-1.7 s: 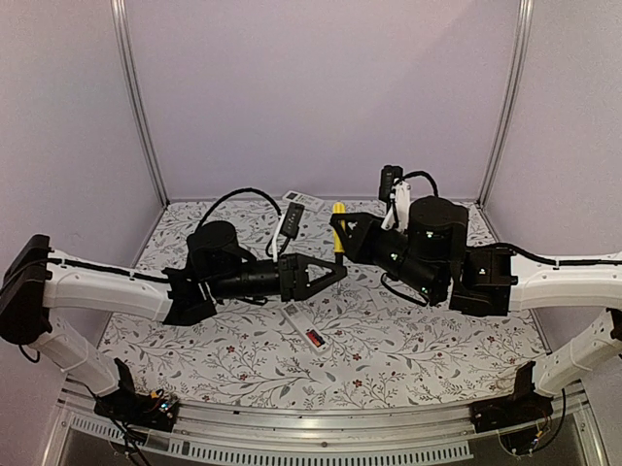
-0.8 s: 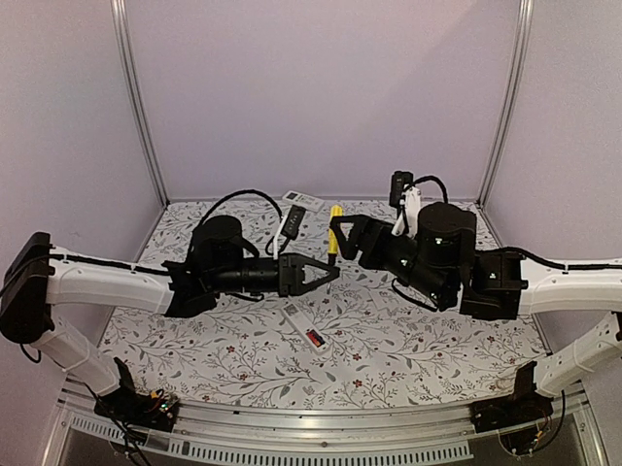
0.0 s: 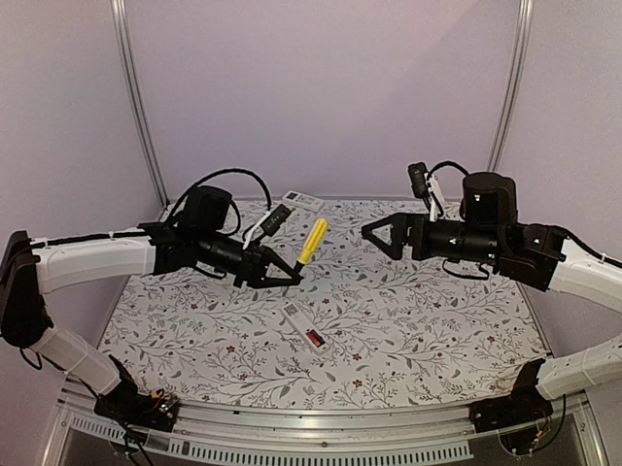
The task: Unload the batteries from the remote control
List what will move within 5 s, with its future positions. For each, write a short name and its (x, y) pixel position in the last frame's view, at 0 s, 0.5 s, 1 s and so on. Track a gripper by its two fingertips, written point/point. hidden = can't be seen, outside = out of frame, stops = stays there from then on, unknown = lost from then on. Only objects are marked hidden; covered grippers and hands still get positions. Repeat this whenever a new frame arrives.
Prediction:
yellow-handled screwdriver: (306, 252) (314, 277) (319, 292) (322, 298) (321, 298) (362, 274) (391, 283) (396, 284) (395, 283) (392, 283) (384, 287)
red battery: (313, 339) (313, 339) (313, 339) (313, 339) (313, 339) (313, 339) (313, 339) (317, 337) (322, 331) (322, 325) (322, 323)
black battery: (318, 337) (318, 337) (318, 337) (318, 337) (318, 337) (318, 337) (318, 337) (320, 334) (323, 327) (321, 321) (319, 319)
robot's left gripper: (299, 281)/(299, 281) (304, 309)/(304, 309) (307, 323)/(307, 323) (306, 326)/(306, 326) (312, 322)/(302, 330) (307, 286)/(317, 300) (317, 292)/(333, 302) (307, 305)/(326, 315) (302, 319)/(321, 330) (290, 329)/(310, 349) (289, 330)/(301, 347)
robot's right gripper: (363, 231)/(390, 229) (333, 279)/(345, 273) (327, 282)/(330, 276) (325, 288)/(326, 284) (325, 286)/(326, 284) (370, 266)/(375, 265) (398, 274)/(403, 274) (402, 276)/(407, 276) (401, 275)/(405, 274) (401, 274)/(405, 274) (389, 283)/(393, 283)

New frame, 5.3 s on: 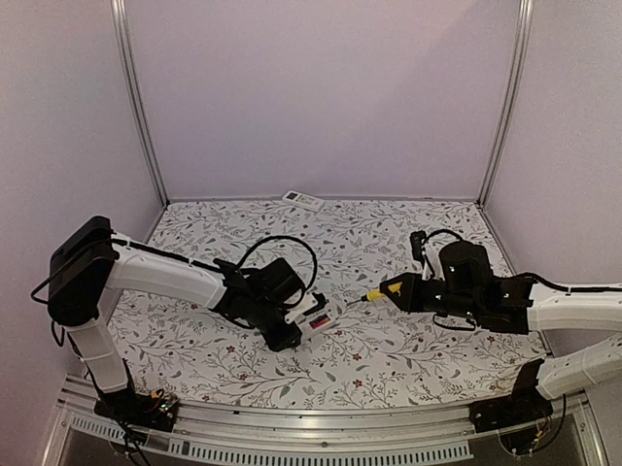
yellow-handled screwdriver: (375, 294) (364, 305) (358, 307) (355, 308) (353, 307) (347, 305) (345, 305) (353, 310) (349, 310) (335, 315) (333, 318)
robot's right gripper: (382, 286)/(386, 287) (371, 295)/(376, 296) (365, 298)/(370, 298) (362, 299)/(367, 299) (360, 301)/(364, 301) (347, 297)/(351, 298) (348, 306)/(352, 306) (363, 302)/(368, 302) (355, 301)/(360, 301) (338, 311)/(343, 311) (338, 314)/(344, 313)

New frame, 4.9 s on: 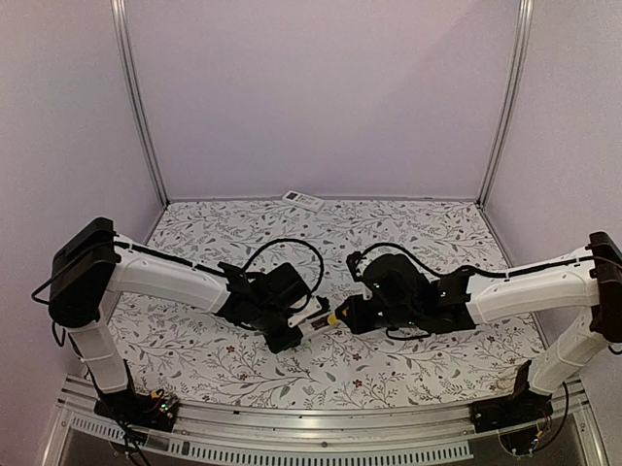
yellow-handled screwdriver: (333, 317) (336, 318) (344, 313) (357, 296) (363, 305) (357, 310) (356, 312) (358, 312) (360, 309) (360, 314) (360, 315)
robot's right gripper: (338, 313)/(343, 312) (340, 312)/(345, 311) (348, 305)/(354, 304) (372, 287)/(377, 287) (367, 298)/(372, 298) (363, 303)/(367, 302) (366, 304)/(371, 304) (366, 306)/(371, 305) (368, 302)/(373, 302) (368, 306)/(373, 306) (367, 308)/(372, 308)

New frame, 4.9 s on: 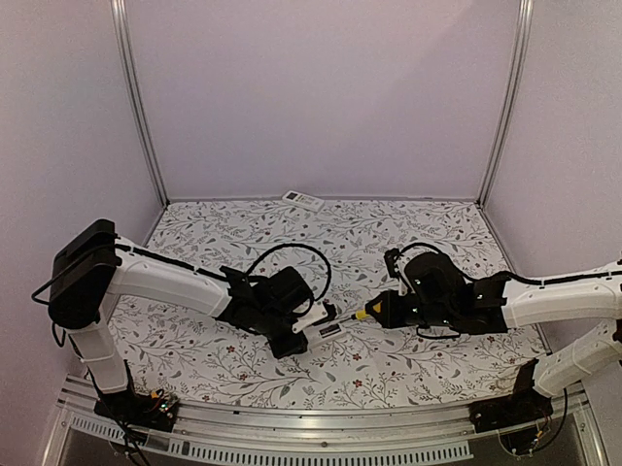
yellow-handled screwdriver: (360, 315) (360, 315) (359, 315) (359, 315) (358, 316) (357, 316) (357, 317) (355, 324) (354, 326) (355, 326) (346, 319)
black battery: (328, 329) (328, 329) (328, 329) (328, 329) (328, 329) (328, 329) (328, 329) (328, 329) (328, 329) (328, 328) (338, 304)
robot's right gripper: (367, 308)/(372, 308) (367, 308)/(371, 308) (367, 307)/(372, 307) (367, 307)/(372, 307) (367, 309)/(371, 309) (365, 311)/(370, 311) (365, 313)/(370, 313) (362, 318)/(367, 319) (362, 320)/(367, 321) (364, 320)/(369, 322) (355, 308)/(360, 311)

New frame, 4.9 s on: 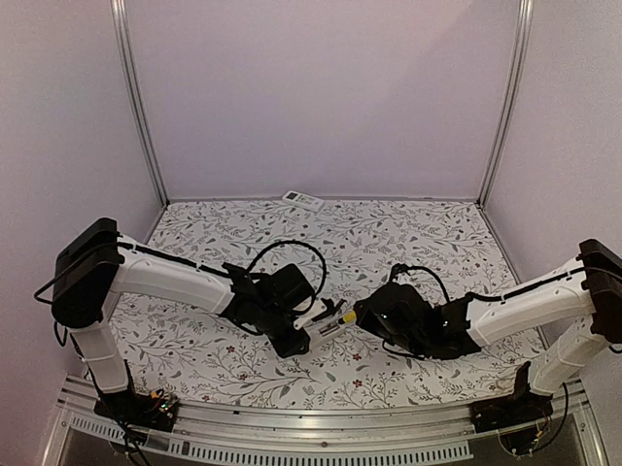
yellow-handled screwdriver: (346, 318) (348, 321) (385, 302) (406, 295) (399, 309) (392, 314) (390, 310) stops
black battery: (338, 306) (337, 295) (328, 285) (322, 278) stops
robot's left gripper: (299, 342)/(306, 352) (299, 341)/(306, 352) (300, 317)/(319, 347) (274, 262)/(299, 277) (264, 248)/(290, 256) (261, 231)/(289, 228) (255, 204)/(278, 195) (265, 206)/(281, 193) (275, 204)/(285, 189) (265, 197)/(278, 185) (265, 189)/(278, 178)
robot's right gripper: (355, 308)/(360, 311) (358, 310)/(362, 313) (398, 283)/(402, 286) (421, 281)/(425, 283) (406, 305)/(414, 310) (411, 297)/(437, 310) (392, 241)/(421, 252) (365, 235)/(393, 244) (348, 221)/(372, 231) (332, 208)/(349, 221) (329, 202)/(341, 217)

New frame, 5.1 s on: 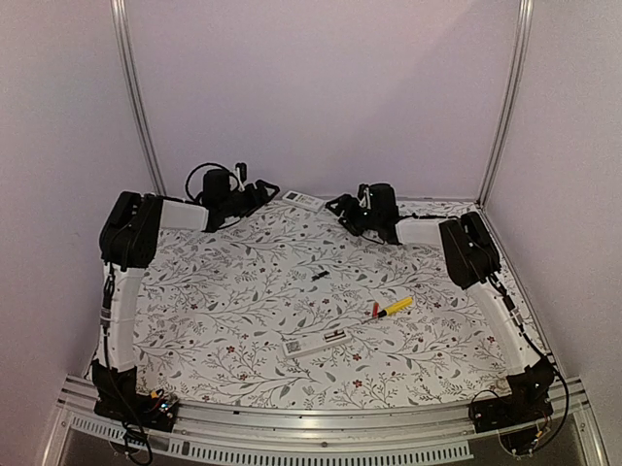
long white remote with open battery compartment: (317, 343) (317, 343) (317, 343) (316, 342) (312, 337) (272, 247) (259, 213) (265, 205) (269, 208) (273, 208) (280, 206)
robot's left gripper: (263, 199)/(277, 189) (287, 254)/(305, 264) (289, 315)/(308, 338) (289, 335)/(305, 360) (288, 342)/(294, 353) (257, 260)/(268, 262) (249, 228)/(259, 227) (257, 220)/(267, 218) (256, 222)/(273, 219) (262, 221)/(272, 219) (272, 219)/(282, 217)
robot's right gripper: (328, 204)/(340, 219) (355, 196)/(375, 208) (391, 225)/(414, 234) (408, 227)/(433, 236) (414, 233)/(440, 242) (421, 226)/(447, 236) (422, 236)/(448, 246) (420, 243)/(445, 253) (419, 250)/(444, 259) (421, 254)/(446, 264) (424, 255)/(448, 266)

